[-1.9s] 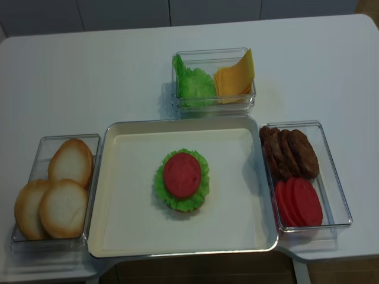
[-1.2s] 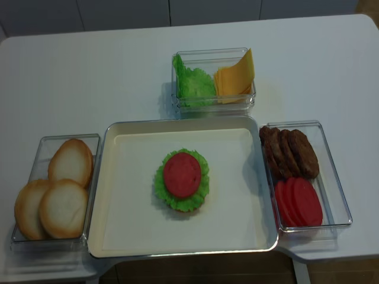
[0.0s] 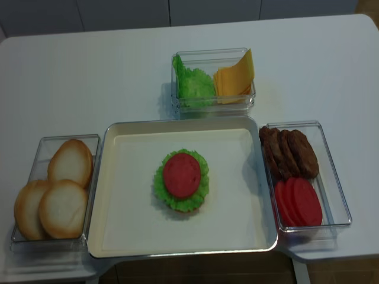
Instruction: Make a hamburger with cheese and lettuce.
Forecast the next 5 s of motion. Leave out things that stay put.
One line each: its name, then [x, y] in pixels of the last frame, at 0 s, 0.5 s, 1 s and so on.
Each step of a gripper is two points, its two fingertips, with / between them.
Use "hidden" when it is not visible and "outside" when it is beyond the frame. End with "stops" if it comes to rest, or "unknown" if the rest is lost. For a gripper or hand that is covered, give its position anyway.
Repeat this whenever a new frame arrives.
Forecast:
black robot gripper: outside outside outside outside [245, 122]/[267, 112] [246, 132]/[267, 122] [252, 142]/[272, 132] [255, 143]/[274, 134] [256, 145]/[274, 137] [260, 144]/[271, 139] [262, 136]/[271, 133]

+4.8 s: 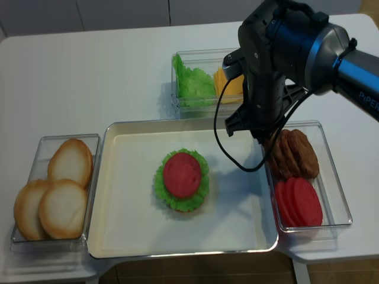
brown meat patty: [272, 153] [272, 141] [273, 128] [258, 116] [222, 122] [196, 144] [191, 152] [191, 153] [191, 157] [188, 161] [185, 166]
black robot gripper: [262, 144]/[269, 140] [263, 128]/[272, 125] [264, 113]/[274, 110] [250, 100]/[261, 96] [211, 113]/[222, 106] [182, 141]/[194, 131] [176, 152]/[189, 140] [176, 154]/[190, 141] [174, 158]/[191, 143] [174, 158]/[193, 143] [176, 157]/[195, 142]

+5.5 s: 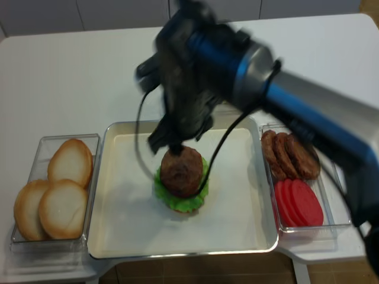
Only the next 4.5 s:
black robot gripper: [177, 156]/[198, 141] [247, 98]/[270, 91] [329, 109]/[349, 105] outside outside outside outside outside outside outside

